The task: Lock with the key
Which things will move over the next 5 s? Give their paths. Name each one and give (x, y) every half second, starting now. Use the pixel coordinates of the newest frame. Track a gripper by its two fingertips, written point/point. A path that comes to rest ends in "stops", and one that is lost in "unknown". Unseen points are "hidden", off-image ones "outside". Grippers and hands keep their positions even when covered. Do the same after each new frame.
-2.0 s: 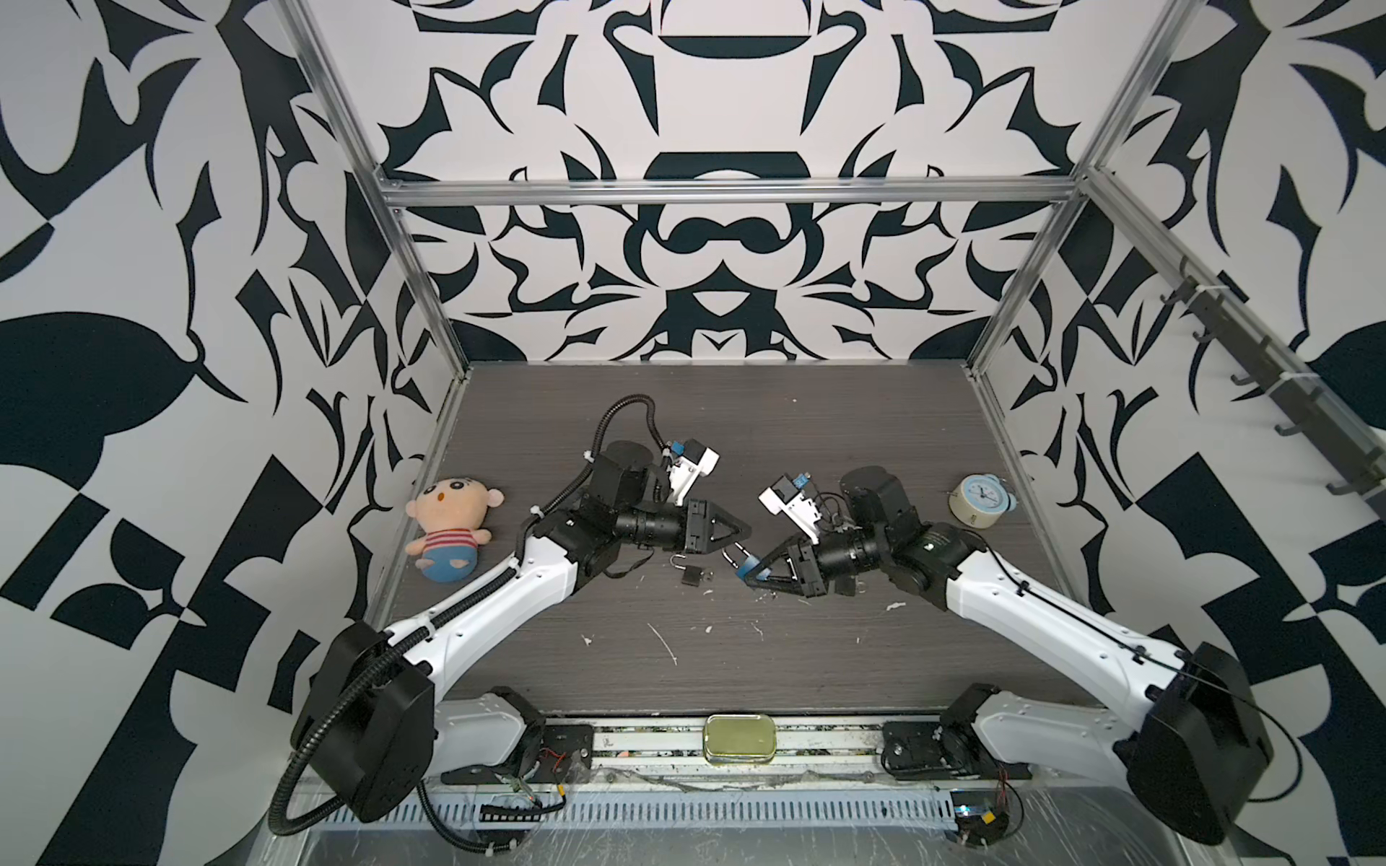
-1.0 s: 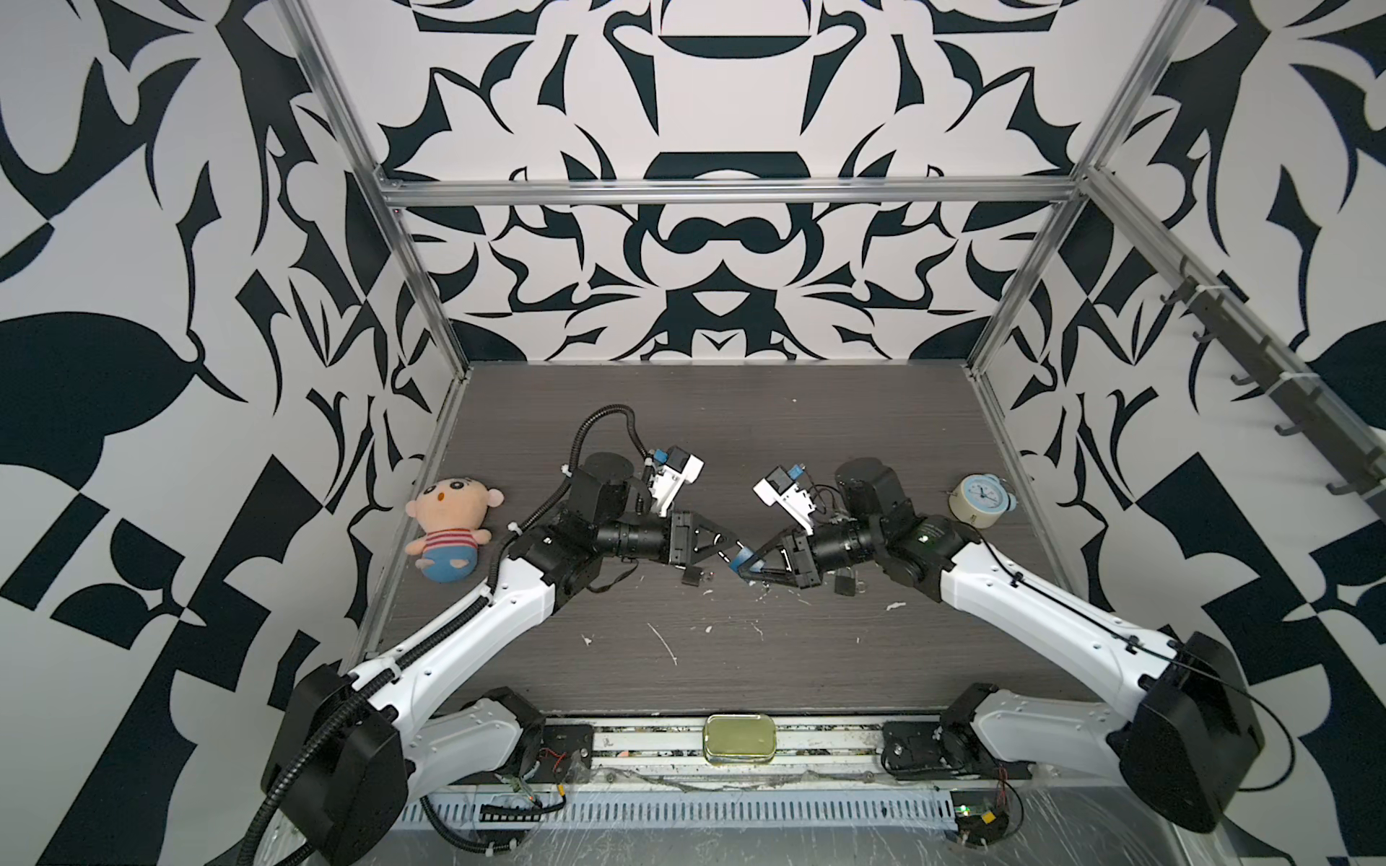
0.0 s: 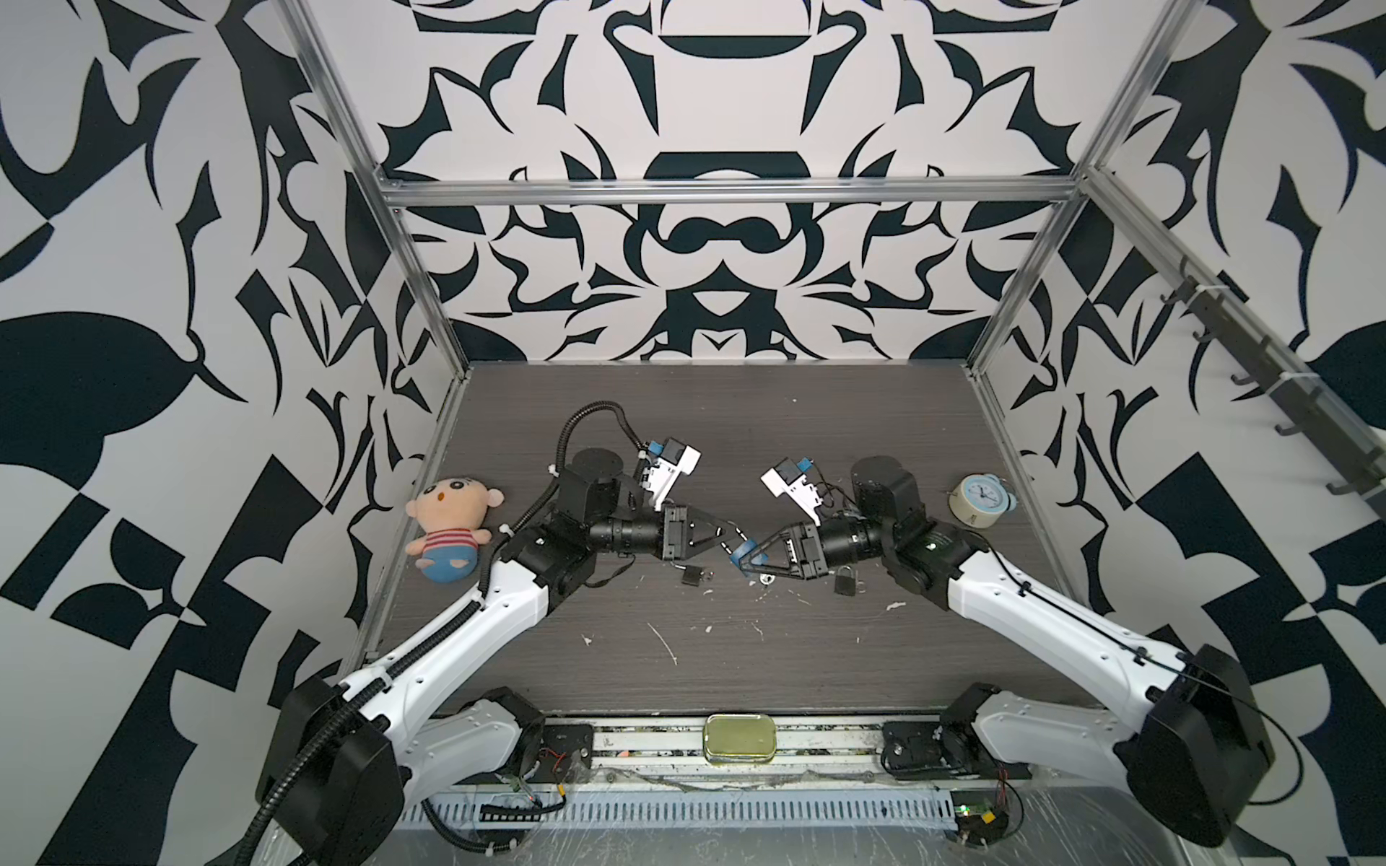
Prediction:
blue padlock: (743, 552) (745, 547) (745, 543) (746, 543) (746, 542) (741, 538) (734, 538) (726, 537) (730, 517) (729, 517) (720, 513)
small silver key: (765, 578) (766, 575) (765, 572) (766, 571) (766, 568) (763, 563) (755, 560) (746, 554) (749, 533) stops
robot's left gripper: (733, 534)/(735, 534) (735, 530)/(736, 530) (735, 529)/(737, 530) (736, 532)/(738, 532) (738, 536)/(740, 536) (736, 533)/(739, 533) (725, 524)/(728, 523) (706, 531)/(708, 530) (714, 506)/(716, 506) stops
robot's right gripper: (740, 564)/(740, 564) (739, 559)/(740, 559) (739, 556)/(740, 557) (739, 553)/(740, 554) (741, 551)/(742, 552) (737, 544)/(738, 546) (735, 536)/(736, 537) (743, 507)/(746, 508) (746, 523)/(749, 523) stops

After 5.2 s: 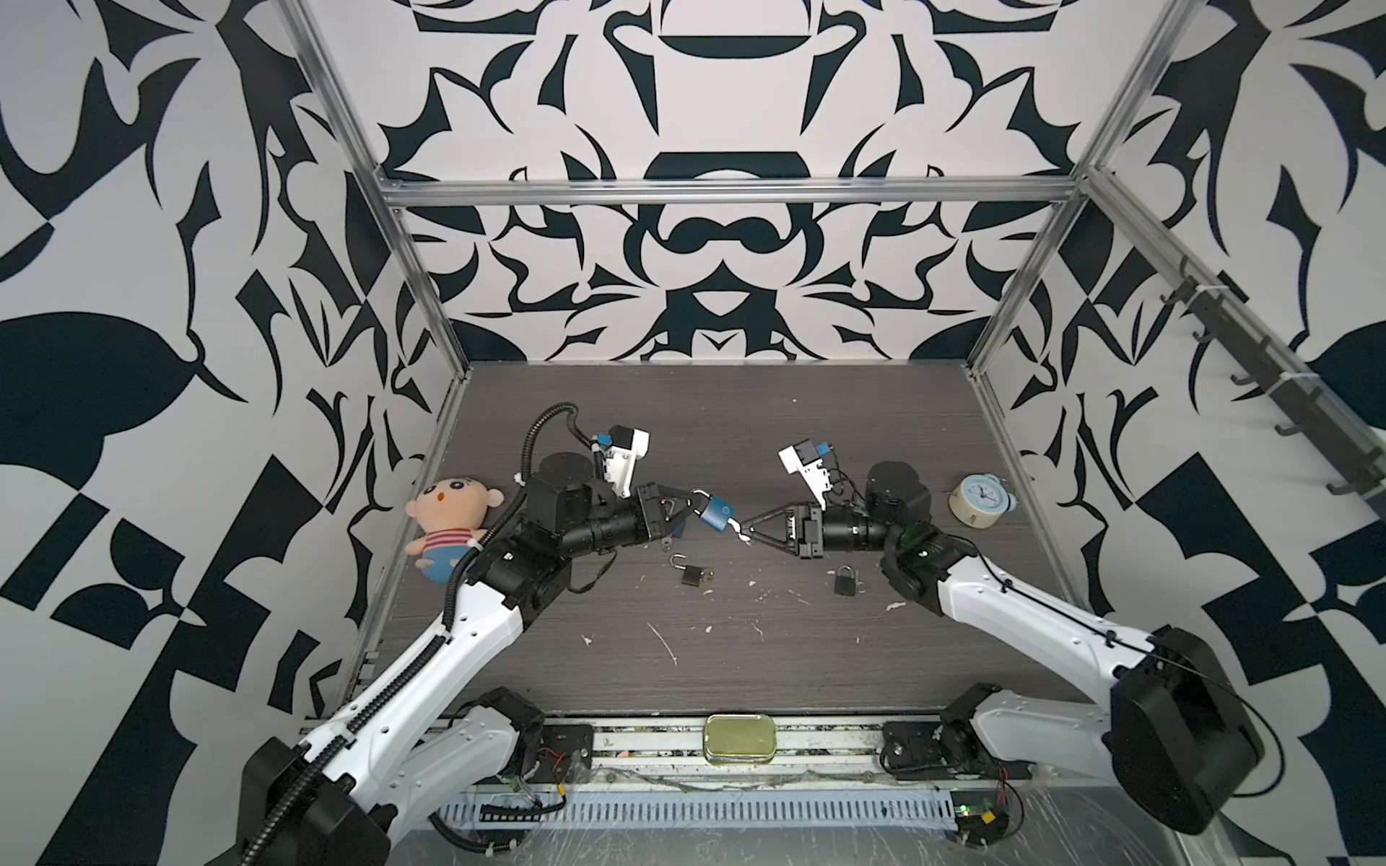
blue padlock: (715, 511) (695, 498) (756, 520) (799, 537) (806, 548) (803, 550) (803, 550) (803, 550) (803, 550) hidden hidden
robot's left gripper: (695, 498)/(697, 497) (681, 488)/(683, 488) (740, 514)/(742, 514) (801, 522)/(803, 522) (802, 533)/(805, 533) (789, 531)/(800, 529) (768, 496)/(780, 494) (744, 494)/(757, 494) (738, 497)/(752, 497) (690, 496)/(706, 495) (620, 529)/(641, 522)
robot's right gripper: (743, 527)/(743, 527) (770, 527)/(770, 527) (835, 523)/(835, 523) (851, 524)/(851, 525) (846, 528)/(847, 528) (841, 535)/(841, 535) (827, 542)/(828, 543) (819, 537)/(819, 537) (816, 536)/(822, 538) (789, 535)/(798, 534) (707, 555)/(725, 539)

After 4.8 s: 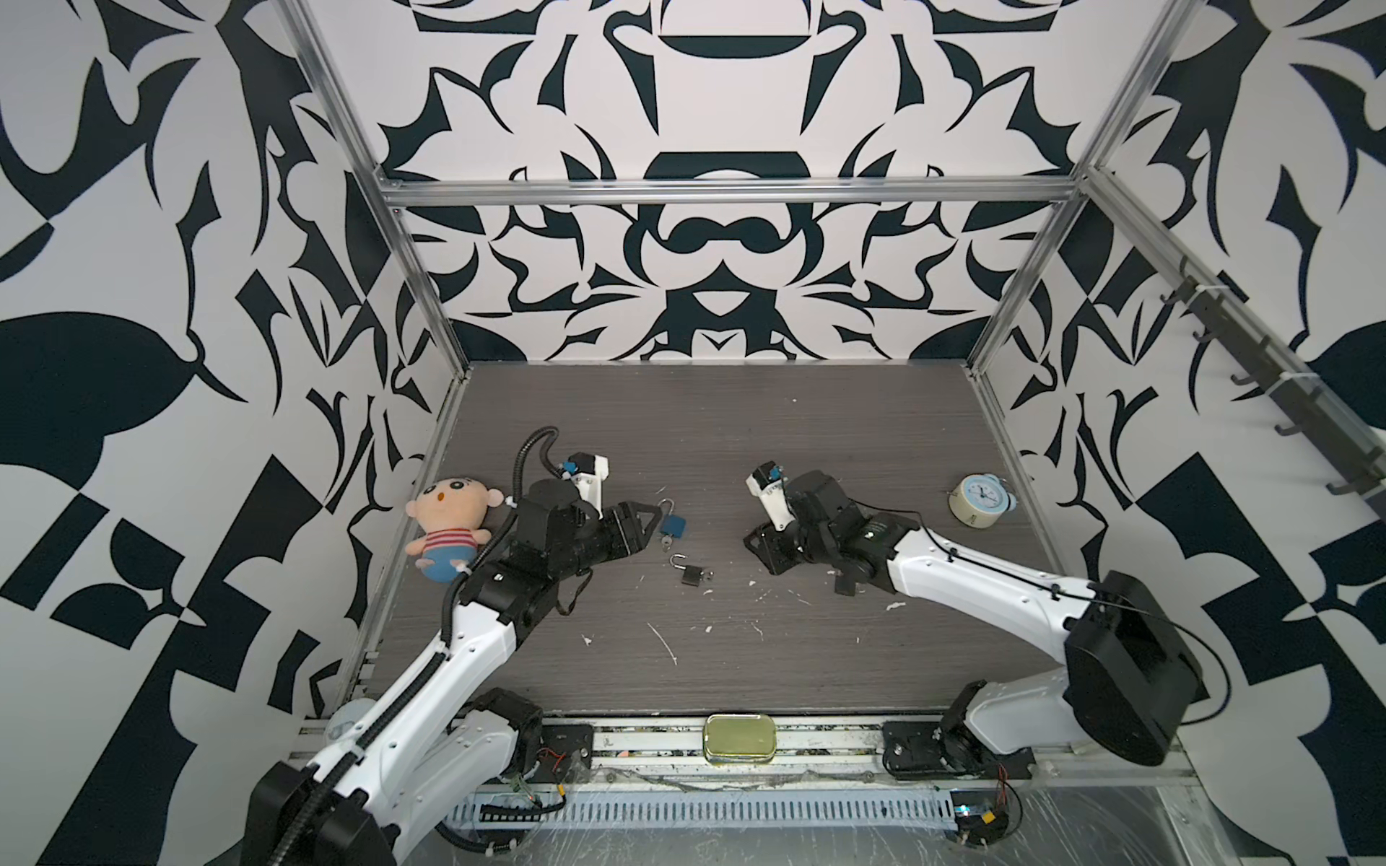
robot's left gripper: (641, 518)/(661, 512) (611, 533)/(631, 525) (611, 537)/(631, 528) (612, 536)/(631, 527) (611, 535)/(630, 527) (611, 535)/(630, 527) (609, 537)/(629, 528) (617, 554)/(634, 544) (653, 560)/(666, 553) (673, 556)/(683, 551) (688, 546)/(690, 545)
robot's right gripper: (746, 542)/(760, 535) (685, 573)/(701, 555) (685, 585)/(700, 566) stops

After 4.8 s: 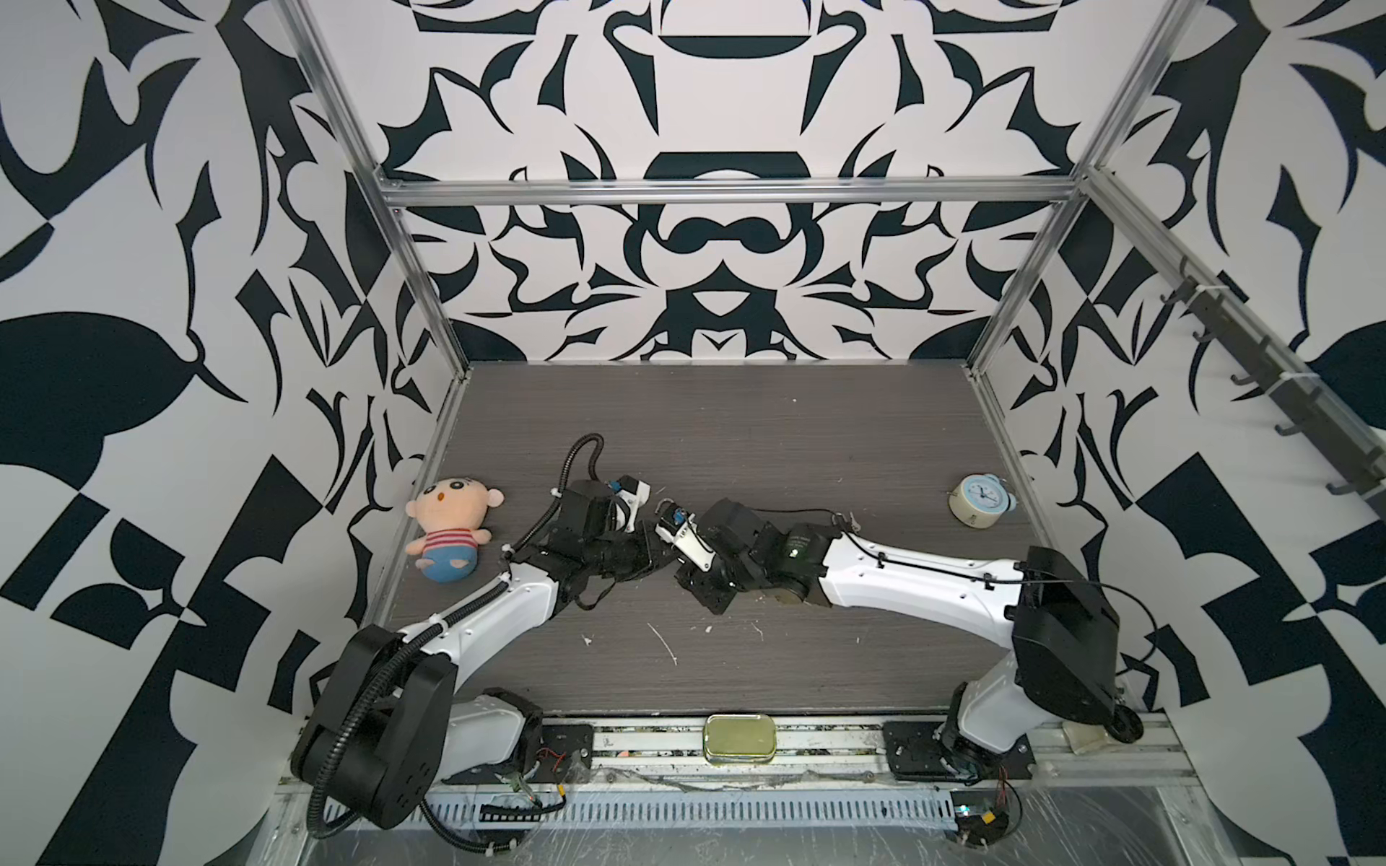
black padlock: hidden hidden (691, 550) (696, 550) (694, 550) (696, 559) (699, 572) (703, 578) (708, 570) (710, 561) (710, 559)
robot's left gripper: (682, 550)/(689, 547) (689, 544)/(691, 543) (687, 527)/(688, 527) (695, 527)/(696, 526) (695, 527)/(696, 526) (683, 525)/(692, 519) (689, 523)/(692, 523) (704, 535)/(705, 535) (703, 541)/(710, 541) stops
robot's right gripper: (682, 583)/(692, 568) (681, 586)/(697, 565) (703, 565)/(720, 547) (693, 564)/(704, 551) (690, 554)/(697, 546) (694, 551)/(697, 548) (706, 586)/(709, 583) (702, 585)/(704, 582) (713, 571)/(715, 569) stops

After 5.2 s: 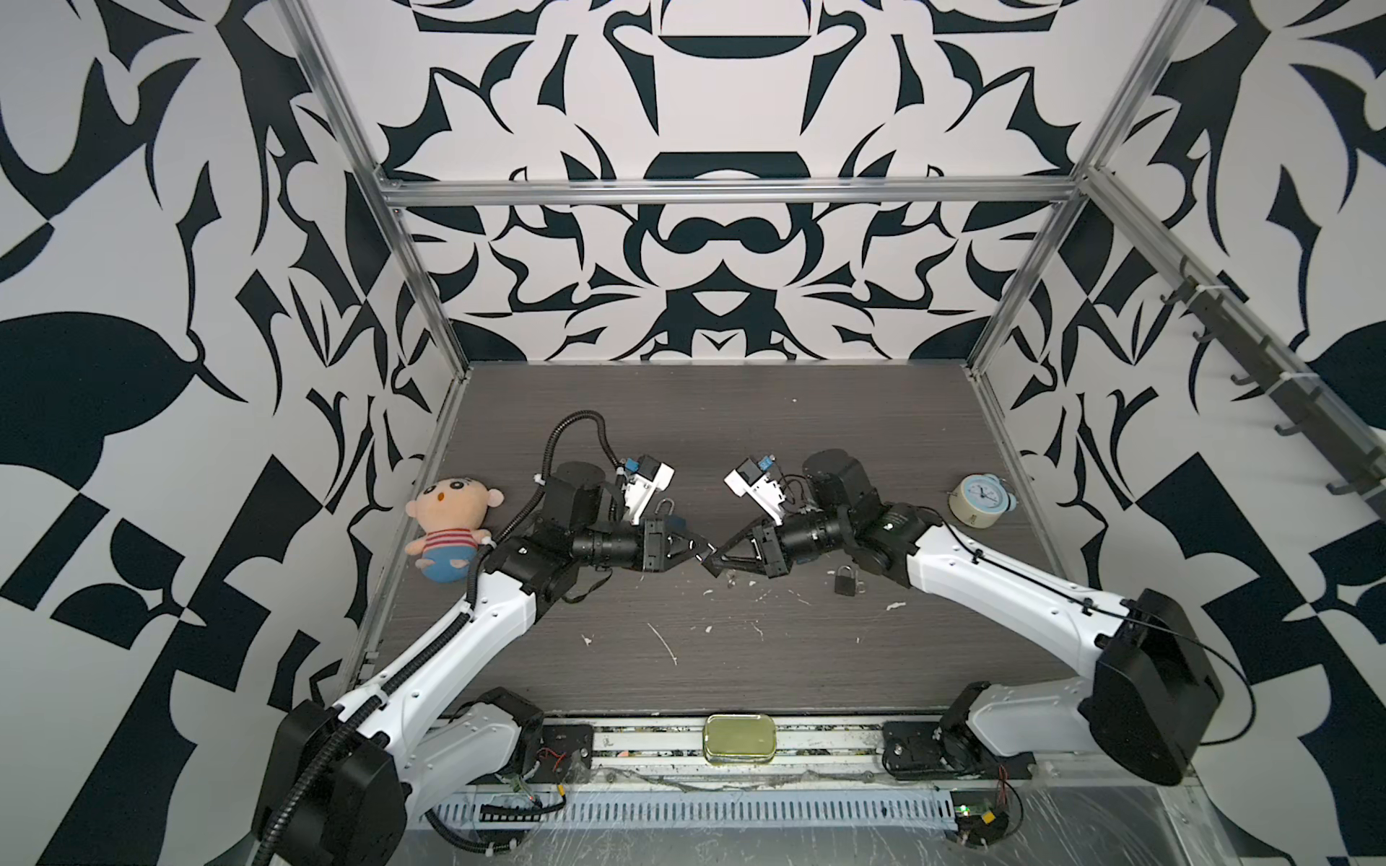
black padlock: (710, 559) (710, 559) (711, 558) (713, 556) (717, 553) (721, 552) (725, 550) (725, 553) (729, 570) (736, 610) (725, 574)
small silver key: (728, 582) (728, 580) (730, 576) (733, 574) (736, 573) (741, 571) (745, 570) (743, 574) (745, 592) (746, 638) hidden
robot's left gripper: (702, 545)/(707, 545) (705, 544)/(707, 545) (709, 541)/(710, 541) (711, 540)/(712, 540) (712, 540)/(713, 541) (719, 543)/(720, 543) (726, 544)/(728, 543) (728, 547)/(729, 547) (726, 556)/(727, 556) (727, 598)/(729, 598) (716, 552)/(718, 552)
robot's right gripper: (712, 561)/(714, 559) (713, 558)/(714, 557) (716, 557)/(717, 557) (717, 553)/(718, 554) (719, 550)/(719, 551) (724, 549)/(724, 550) (729, 549)/(729, 550) (730, 545)/(731, 546) (729, 545)/(729, 546) (737, 484)/(738, 485) (737, 563)/(743, 554)

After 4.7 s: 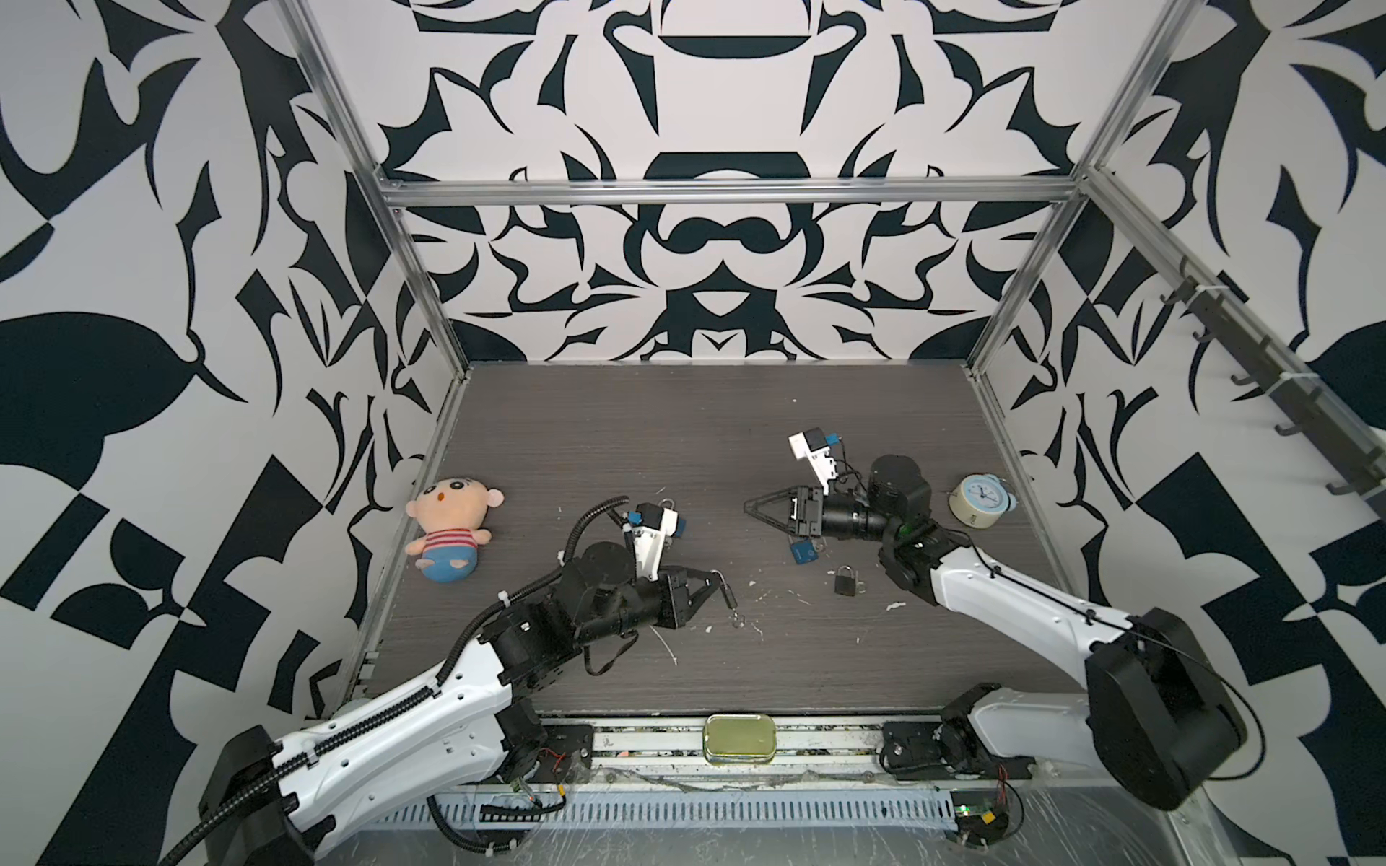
black padlock: (725, 591) (725, 563) (725, 548) (724, 546) (723, 544) (721, 541) (721, 541) (721, 540) (734, 536) (735, 559) (731, 570)
robot's left gripper: (717, 580)/(719, 580) (721, 535)/(722, 535) (721, 537)/(722, 537) (720, 536)/(722, 536) (719, 535)/(721, 534) (718, 533)/(720, 533) (718, 533)/(720, 532) (717, 532)/(719, 532) (680, 534)/(706, 531) (703, 538)/(720, 543) (712, 547)/(725, 553)
robot's right gripper: (745, 507)/(747, 509) (730, 583)/(740, 567) (728, 566)/(742, 550) (725, 559)/(734, 549) (726, 555)/(729, 551) (723, 554)/(729, 547) (720, 554)/(728, 545) (722, 551)/(725, 548) (733, 549)/(736, 546) (731, 577)/(733, 575) (732, 580)/(733, 578)

